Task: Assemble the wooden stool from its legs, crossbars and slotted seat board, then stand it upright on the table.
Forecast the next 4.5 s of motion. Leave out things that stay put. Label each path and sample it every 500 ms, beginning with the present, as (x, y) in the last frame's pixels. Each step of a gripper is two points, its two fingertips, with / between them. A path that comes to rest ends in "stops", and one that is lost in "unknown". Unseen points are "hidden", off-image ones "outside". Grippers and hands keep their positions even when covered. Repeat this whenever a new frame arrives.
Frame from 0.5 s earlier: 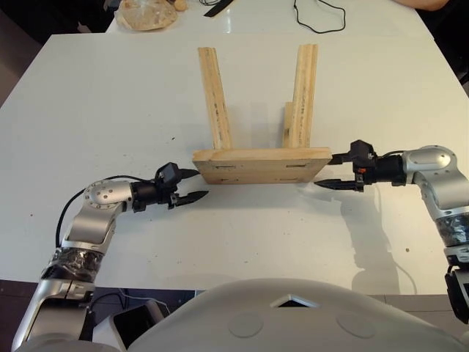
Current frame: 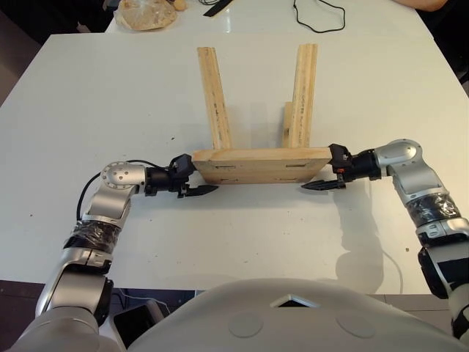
wooden stool: (260, 132) (258, 103) (257, 74) (255, 56) stops
left gripper: (218, 187)/(209, 167) (207, 142)/(202, 133) (196, 97)/(196, 100) (188, 58)/(191, 70) (187, 36)/(189, 54) (191, 37)/(190, 57) (154, 40)/(135, 56) (157, 67)/(132, 79) (171, 100)/(145, 109) (180, 120)/(153, 126)
right gripper: (301, 186)/(306, 164) (306, 145)/(307, 135) (310, 104)/(309, 105) (315, 61)/(312, 74) (318, 27)/(316, 49) (316, 31)/(315, 53) (366, 6)/(391, 18) (357, 35)/(387, 41) (330, 79)/(358, 81) (314, 105)/(340, 105)

